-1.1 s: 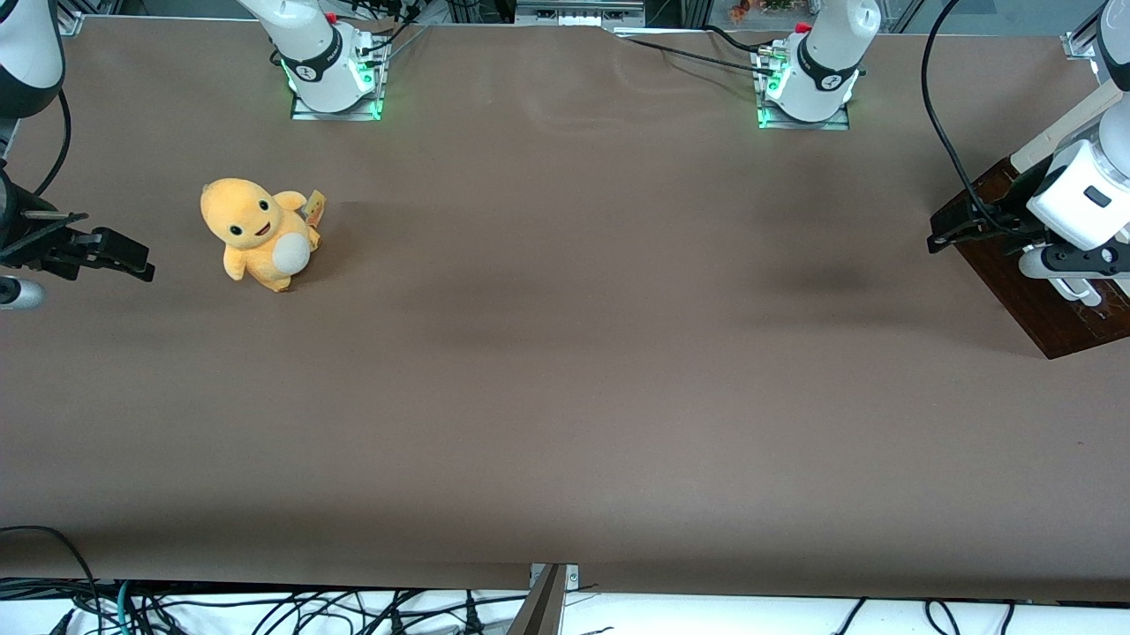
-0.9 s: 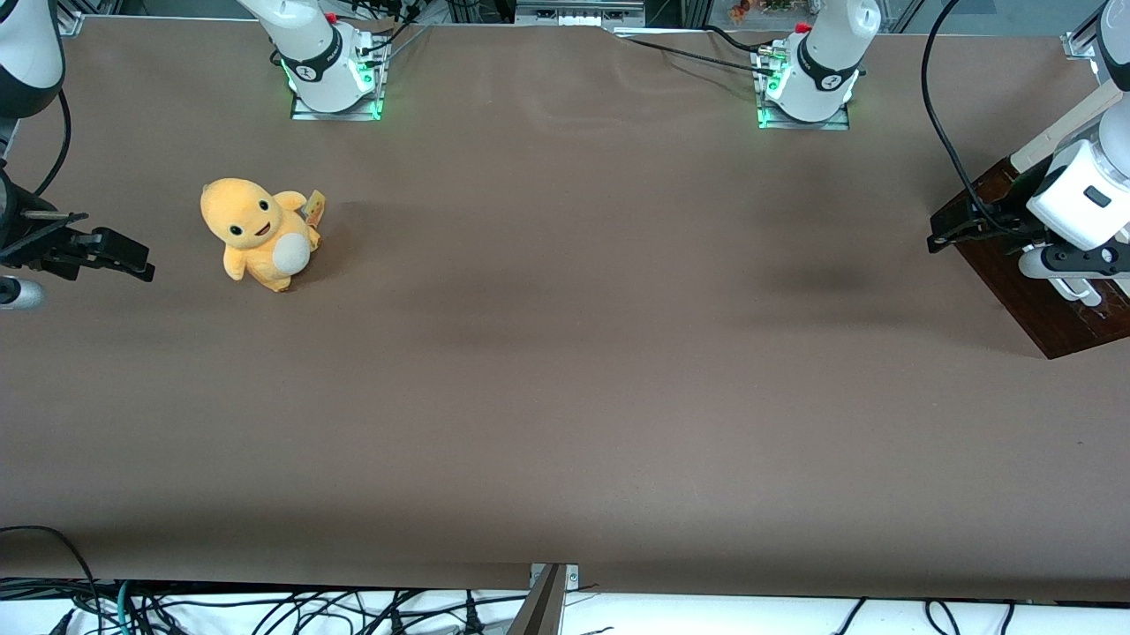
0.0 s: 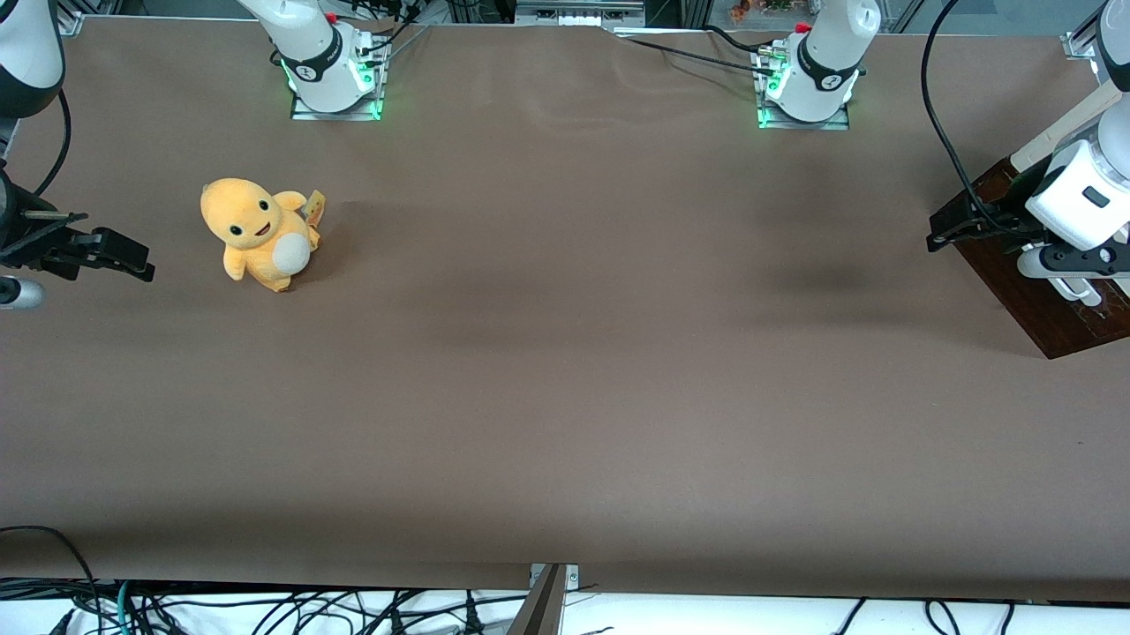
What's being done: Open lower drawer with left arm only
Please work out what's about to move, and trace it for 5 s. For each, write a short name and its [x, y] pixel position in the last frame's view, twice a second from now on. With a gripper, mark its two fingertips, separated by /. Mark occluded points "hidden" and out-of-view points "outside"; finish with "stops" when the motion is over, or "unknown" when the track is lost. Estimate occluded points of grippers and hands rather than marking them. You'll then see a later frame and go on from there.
dark wooden lower drawer with white handle: [1089, 242] [1089, 242] [1089, 242] [1089, 242] [1089, 242] [1089, 242] [1089, 242] [1089, 242] [1086, 243] [1071, 251] [1056, 259]
gripper: [930, 245]/[997, 245] [930, 244]/[997, 245] [930, 244]/[997, 245] [925, 248]/[991, 247] [940, 267]/[1008, 262] [991, 273]/[1057, 268] [1015, 277]/[1079, 274] [1038, 276]/[1068, 275] [1047, 276]/[1065, 275] [1026, 286]/[1043, 285] [1016, 291]/[1033, 290]

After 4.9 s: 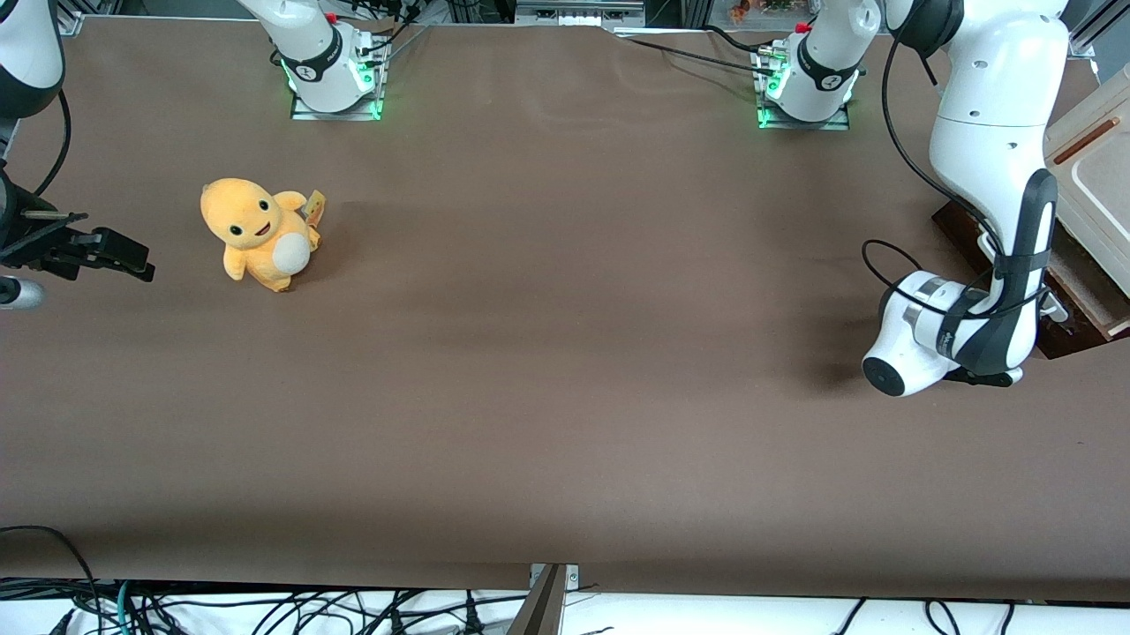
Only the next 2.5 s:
gripper: [1017, 290]/[1034, 290] [1008, 296]/[1025, 296] [964, 316]/[1017, 312] [927, 350]/[984, 326] [996, 330]/[1057, 317] [977, 274]/[1047, 277]

